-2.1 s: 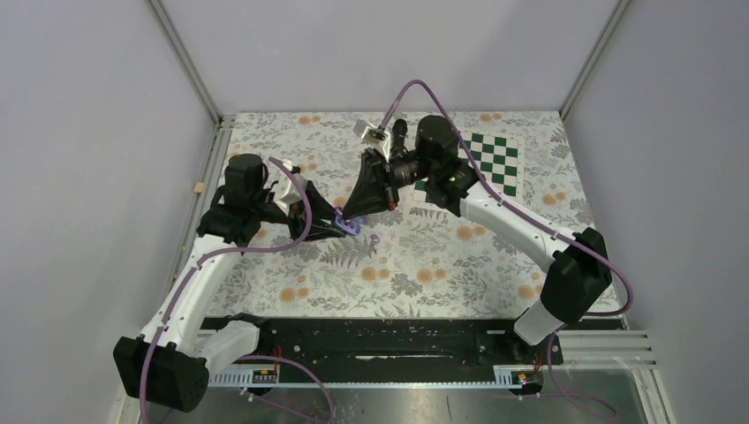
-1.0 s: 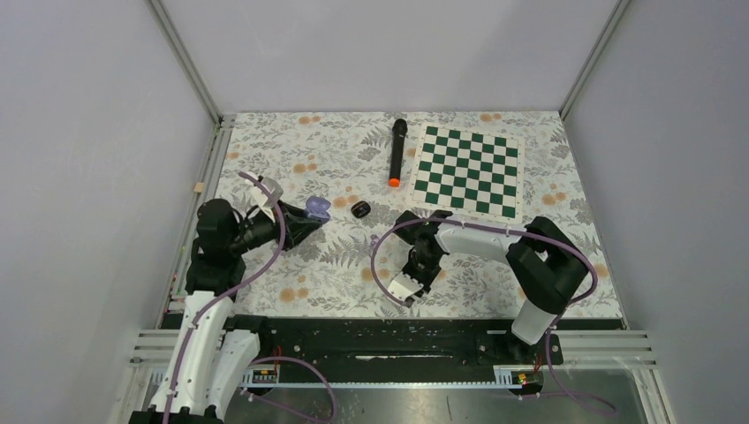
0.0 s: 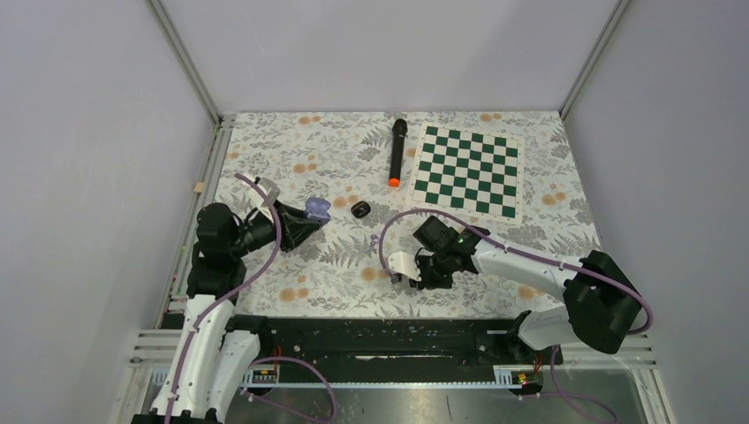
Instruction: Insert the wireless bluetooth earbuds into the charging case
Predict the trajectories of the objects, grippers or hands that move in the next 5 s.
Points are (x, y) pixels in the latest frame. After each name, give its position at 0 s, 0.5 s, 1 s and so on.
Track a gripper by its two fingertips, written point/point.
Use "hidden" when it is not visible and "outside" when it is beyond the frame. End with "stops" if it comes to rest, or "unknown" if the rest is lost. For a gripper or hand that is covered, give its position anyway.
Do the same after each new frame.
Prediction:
robot's right gripper: (428, 288)/(428, 285) (428, 287)/(427, 283) (426, 286)/(424, 280) (424, 280)/(422, 273) (420, 274)/(419, 268) (424, 275)/(422, 270) (421, 277)/(419, 274) (419, 276)/(416, 272) (414, 267)/(411, 262) (412, 263)/(408, 254) (390, 234)/(392, 227)

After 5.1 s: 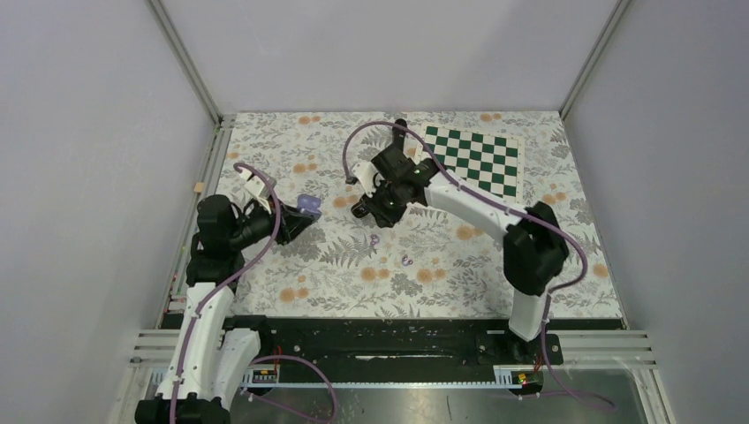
lavender charging case: (308, 205) (303, 207) (301, 207) (299, 203) (299, 199) (305, 205) (319, 214) (332, 216) (329, 216) hidden hidden
robot's left gripper: (307, 213)/(313, 217) (301, 214)/(307, 218) (300, 213)/(306, 217) (298, 209)/(305, 213) (298, 207)/(304, 210) (299, 207)/(305, 211) (319, 222)/(323, 226) (332, 221)/(334, 226) (332, 212)/(334, 218) (336, 210)/(338, 215) (333, 204)/(336, 210)
robot's right gripper: (380, 226)/(383, 221) (380, 246)/(386, 243) (376, 239)/(382, 236) (371, 241)/(376, 237) (373, 235)/(373, 235) (381, 220)/(381, 220) (381, 188)/(381, 188) (357, 196)/(357, 196) (345, 191)/(345, 191) (340, 193)/(340, 193) (339, 194)/(339, 194)

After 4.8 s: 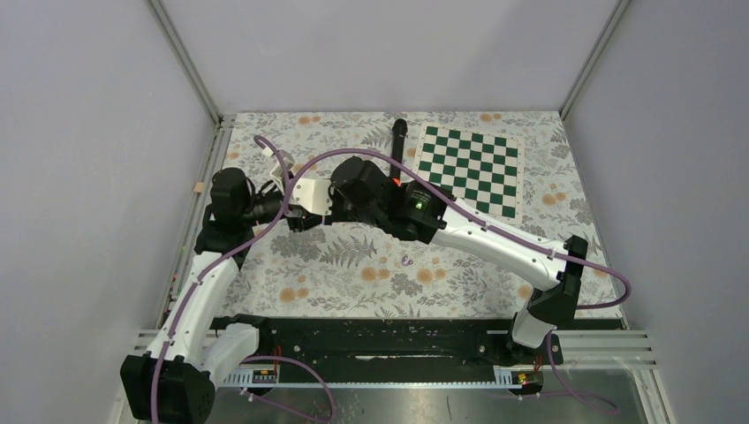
lavender charging case: hidden hidden hidden hidden hidden (342, 210) (341, 216) (340, 224) stops
purple earbud: hidden hidden hidden hidden hidden (336, 210) (335, 216) (334, 223) (334, 226) (334, 226) hidden
robot's left gripper: (334, 206)/(337, 211) (332, 204)/(336, 210) (333, 205)/(336, 211) (334, 207)/(337, 213) (335, 210)/(338, 216) (341, 214)/(342, 222) (342, 218)/(341, 229) stops
robot's right gripper: (339, 194)/(339, 194) (338, 192)/(338, 192) (336, 192)/(336, 192) (335, 195)/(335, 195) (339, 197)/(339, 193) (360, 192)/(376, 162) (347, 216)/(362, 188) (335, 216)/(349, 192) (335, 220)/(347, 196) (332, 220)/(343, 198) (330, 221)/(341, 202)

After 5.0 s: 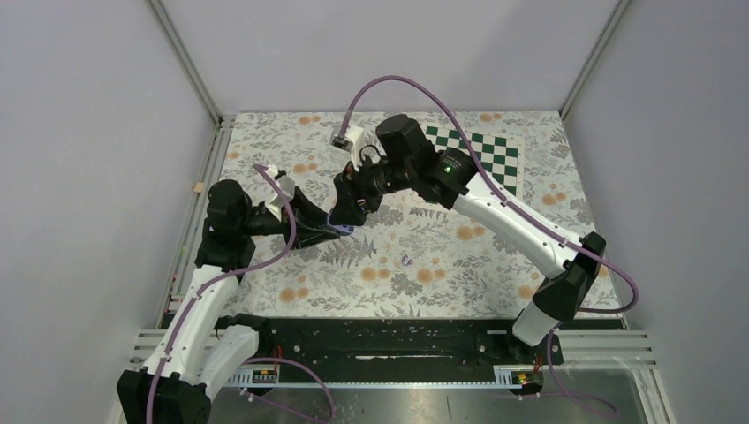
lavender charging case: (341, 224) (342, 218) (323, 210) (318, 214) (316, 215) stops
robot's left gripper: (341, 223)/(341, 232) (340, 220)/(341, 229) (322, 215)/(327, 221) (317, 220)/(322, 226) (315, 223)/(321, 228) stops
robot's right gripper: (330, 221)/(340, 201) (347, 202)/(358, 177) (407, 266)/(410, 262) (399, 266)/(401, 264) (400, 263)/(406, 258) (402, 259)/(408, 253) (403, 257)/(408, 252) (400, 262)/(401, 259) (422, 279)/(414, 269) (429, 285)/(427, 282) (427, 287)/(424, 281)

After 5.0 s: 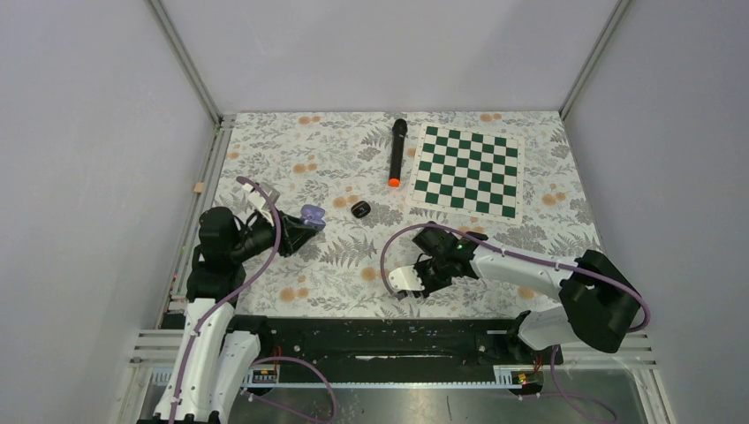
lavender charging case: (312, 217) (311, 216) (311, 216) (321, 224) (327, 235) (325, 244) (314, 173) (305, 125) (307, 120) (313, 124) (319, 129)
purple earbud: hidden hidden hidden (377, 242) (365, 233) (344, 217) (347, 172) (353, 131) (348, 123) (338, 124) (329, 125)
robot's left gripper: (311, 223)/(317, 228) (310, 223)/(316, 227) (309, 222)/(315, 227) (318, 225)/(322, 232) (330, 235)/(330, 244) (325, 251)/(324, 262) (312, 177)/(312, 186) (307, 124)/(310, 130) (324, 140)/(329, 147) stops
robot's right gripper: (427, 287)/(424, 281) (428, 288)/(425, 280) (421, 275)/(421, 272) (401, 258)/(401, 258) (360, 253)/(360, 253) (334, 220)/(334, 220) (342, 170)/(342, 170) (351, 120)/(351, 120) (338, 105)/(338, 105) (333, 114)/(333, 114) (329, 116)/(329, 116)

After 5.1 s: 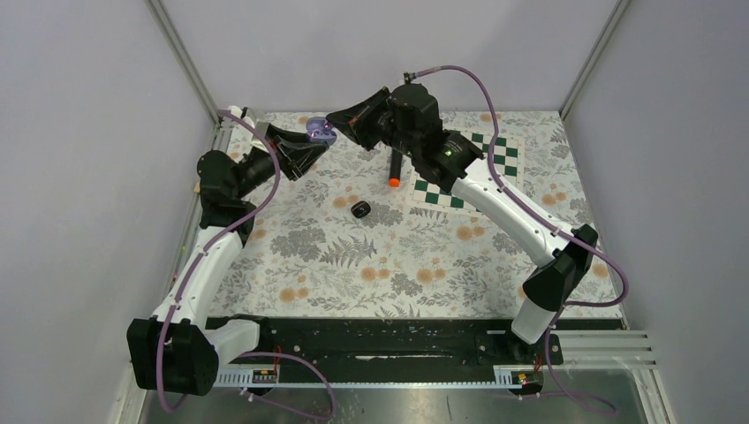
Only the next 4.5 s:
lavender charging case: (321, 130) (318, 124) (316, 120) (315, 117) (315, 117) (314, 116) (313, 115) (312, 117) (312, 113) (326, 141)
purple earbud: (317, 135) (313, 127) (311, 124) (310, 121) (310, 121) (309, 120) (308, 119) (308, 121) (307, 116) (320, 144)
purple earbud: (326, 125) (326, 123) (323, 121) (322, 120) (321, 119) (320, 118) hidden hidden (320, 114) (333, 144)
robot's left gripper: (321, 136)/(327, 142) (318, 129)/(324, 135) (319, 127)/(325, 133) (317, 124)/(323, 129) (318, 125)/(324, 130) (317, 124)/(324, 129) (316, 122)/(323, 126) (316, 124)/(322, 128) (314, 119)/(320, 124) (326, 142)/(331, 150)
robot's right gripper: (329, 117)/(329, 117) (328, 117)/(328, 117) (324, 112)/(324, 112) (324, 112)/(324, 112) (323, 110)/(323, 110) (322, 108)/(322, 108) (320, 110)/(320, 110) (315, 110)/(320, 115) (319, 127)/(326, 131) (363, 144)/(377, 135)

